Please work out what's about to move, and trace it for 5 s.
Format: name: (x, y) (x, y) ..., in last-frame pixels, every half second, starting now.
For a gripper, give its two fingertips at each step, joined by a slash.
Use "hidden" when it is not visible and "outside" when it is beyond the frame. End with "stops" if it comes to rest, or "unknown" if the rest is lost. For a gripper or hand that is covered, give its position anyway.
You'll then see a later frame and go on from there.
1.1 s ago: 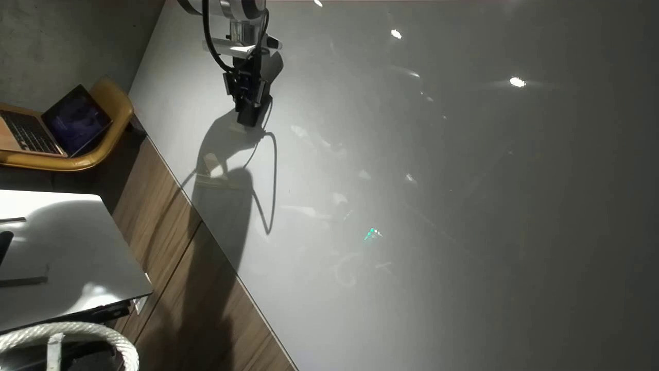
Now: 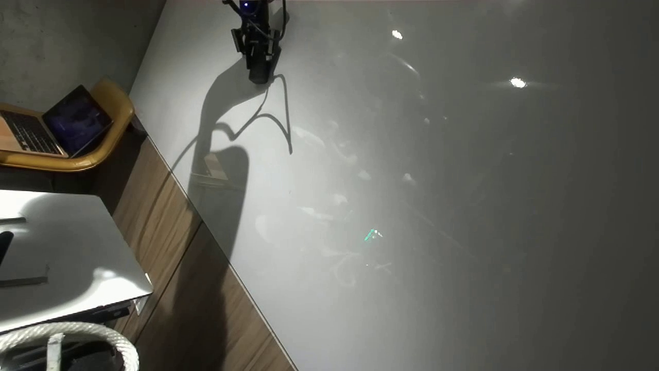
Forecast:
black whiteboard eraser: (259, 66) (240, 96) (220, 126) (194, 155) (147, 182) (107, 215) (87, 236) (92, 235) (100, 233) (109, 233) (108, 234)
gripper: (267, 71)/(252, 70) (293, 74)/(277, 73) (252, 124)/(237, 121) (199, 162)/(182, 157) (148, 191)/(131, 183) (105, 228)/(89, 214) (84, 248)/(71, 230) (86, 247)/(73, 229) (99, 245)/(86, 227) (108, 244)/(95, 227) (107, 245)/(94, 228)

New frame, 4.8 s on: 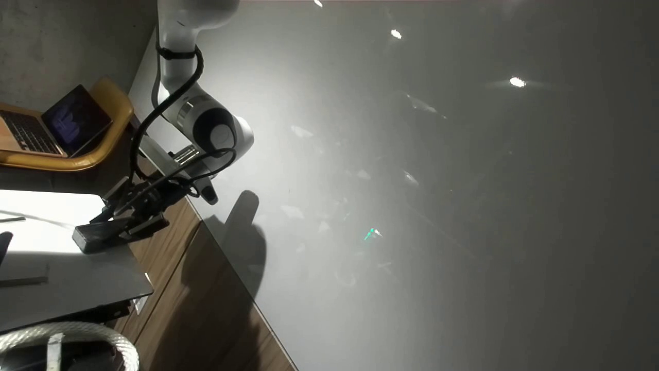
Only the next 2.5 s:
gripper: (107, 245)/(94, 228) (106, 245)/(93, 228) (100, 249)/(87, 231) (110, 252)/(89, 222) (124, 239)/(96, 214) (149, 206)/(116, 186)

